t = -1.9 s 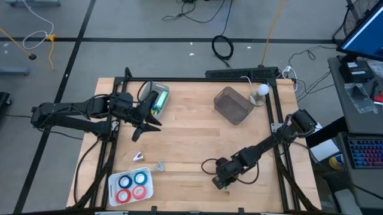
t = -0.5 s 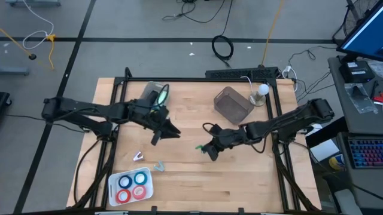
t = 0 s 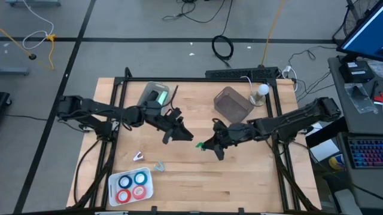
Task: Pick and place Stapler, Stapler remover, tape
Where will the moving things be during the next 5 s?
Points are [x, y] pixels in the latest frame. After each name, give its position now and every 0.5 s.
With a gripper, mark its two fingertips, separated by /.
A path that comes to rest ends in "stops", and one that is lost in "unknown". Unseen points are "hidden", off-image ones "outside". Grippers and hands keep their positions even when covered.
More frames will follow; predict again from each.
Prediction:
small green stapler: [201, 146] [201, 146] [202, 145] [202, 144] [202, 144] [201, 141] [201, 138] [201, 135] [201, 132] [201, 128] [201, 124]
robot's left gripper: [193, 137]/[192, 139] [198, 131]/[196, 134] [200, 130]/[198, 133] [207, 137]/[204, 140] [207, 139]/[203, 142] [205, 138]/[200, 141] [205, 136]/[199, 138] [205, 133]/[199, 135] [204, 130]/[198, 132] [206, 126]/[200, 128] [208, 120]/[203, 122]
robot's right gripper: [203, 146]/[203, 145] [205, 145]/[205, 144] [204, 143]/[204, 142] [203, 142]/[203, 141] [203, 141]/[203, 140] [202, 139]/[202, 137] [201, 134]/[201, 133] [200, 130]/[200, 129] [200, 129]/[200, 128] [200, 125]/[200, 123] [200, 117]/[201, 116]

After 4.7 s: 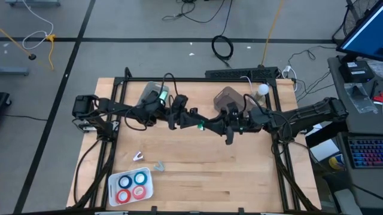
small green stapler: [201, 125] [200, 122] [200, 119] [199, 117] [199, 116] [200, 115] [201, 113] [201, 113] [202, 113] [202, 112] [201, 109]
robot's left gripper: [207, 124]/[201, 126] [208, 119]/[203, 122] [207, 118]/[204, 119] [206, 117]/[203, 118] [206, 119]/[200, 121] [206, 116]/[200, 119] [205, 115]/[199, 117] [205, 117]/[199, 120] [206, 119]/[200, 121] [206, 118]/[201, 121] [207, 115]/[201, 119]
robot's right gripper: [200, 122]/[200, 120] [201, 115]/[201, 114] [201, 113]/[202, 111] [201, 110]/[201, 110] [202, 109]/[202, 108] [202, 109]/[203, 108] [203, 111]/[203, 110] [203, 111]/[203, 110] [204, 108]/[204, 108] [204, 106]/[205, 106] [203, 105]/[203, 104]

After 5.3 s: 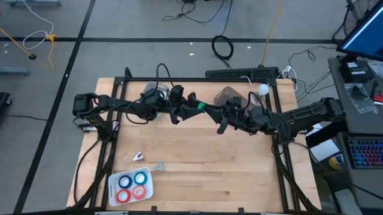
small green stapler: [201, 107] [200, 106] [199, 106] [199, 106] [198, 106] [198, 105] [197, 103] [198, 99] hidden [161, 102] [159, 106]
robot's left gripper: [208, 113]/[203, 118] [207, 111]/[202, 116] [206, 111]/[200, 116] [206, 110]/[201, 115] [206, 110]/[202, 113] [205, 109]/[202, 111] [202, 101]/[199, 103] [204, 99]/[203, 100] [175, 90]/[177, 91] [155, 93]/[158, 94] [154, 100]/[157, 101]
robot's right gripper: [203, 103]/[204, 102] [200, 104]/[201, 103] [200, 105]/[200, 104] [200, 105]/[200, 104] [199, 105]/[200, 104] [199, 106]/[200, 105] [208, 117]/[208, 115] [211, 121]/[212, 119] [217, 121]/[218, 119] stops

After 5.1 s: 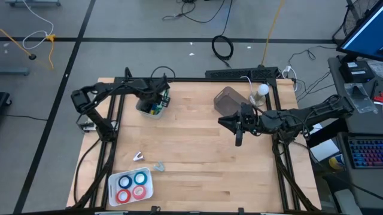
robot's left gripper: [154, 100]/[158, 101] [154, 99]/[159, 101] [159, 94]/[164, 96] [166, 116]/[169, 119] [163, 142]/[163, 148] [162, 154]/[161, 161] [162, 160]/[159, 166] [161, 159]/[159, 165] [162, 160]/[160, 164] [160, 160]/[159, 162] [159, 162]/[159, 162]

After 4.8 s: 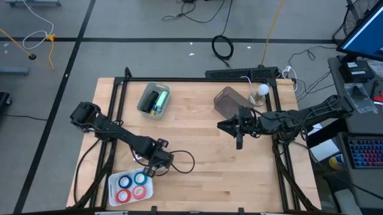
light blue staple remover: [160, 167] [166, 162] [182, 136] [194, 130] [205, 124] [211, 124] [212, 123] [212, 122] [212, 122] [211, 123] [213, 118]
robot's left gripper: [160, 160]/[159, 162] [162, 159]/[162, 159] [179, 133]/[179, 133] [195, 113]/[195, 113] [199, 119]/[199, 119] [205, 121]/[205, 121] stops
robot's right gripper: [217, 126]/[218, 124] [217, 125]/[217, 123] [223, 129]/[223, 126] [216, 133]/[216, 131] [215, 134]/[215, 130] [213, 131]/[212, 123] [212, 129]/[212, 124] [212, 127]/[212, 127] stops

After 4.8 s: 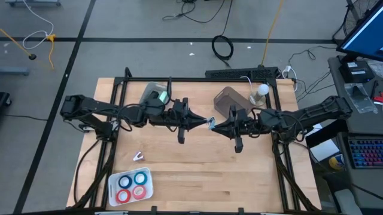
light blue staple remover: [211, 123] [216, 111] [220, 104] [222, 103] [223, 101] [224, 100] hidden hidden hidden [228, 103] [228, 103]
robot's left gripper: [207, 121]/[207, 122] [207, 120]/[207, 121] [203, 125]/[203, 126] [204, 123]/[204, 124] [204, 123]/[204, 124] [204, 123]/[204, 124] [204, 123]/[204, 124] [204, 123]/[204, 124] [203, 125]/[204, 126] [199, 129]/[199, 130] [169, 138]/[170, 139]
robot's right gripper: [212, 128]/[212, 128] [215, 122]/[215, 122] [223, 103]/[223, 103] [231, 103]/[231, 103] [230, 105]/[230, 105] [228, 105]/[228, 105] [229, 106]/[229, 106] [229, 107]/[230, 106] [227, 105]/[228, 103] [231, 104]/[232, 103] [240, 109]/[240, 108]

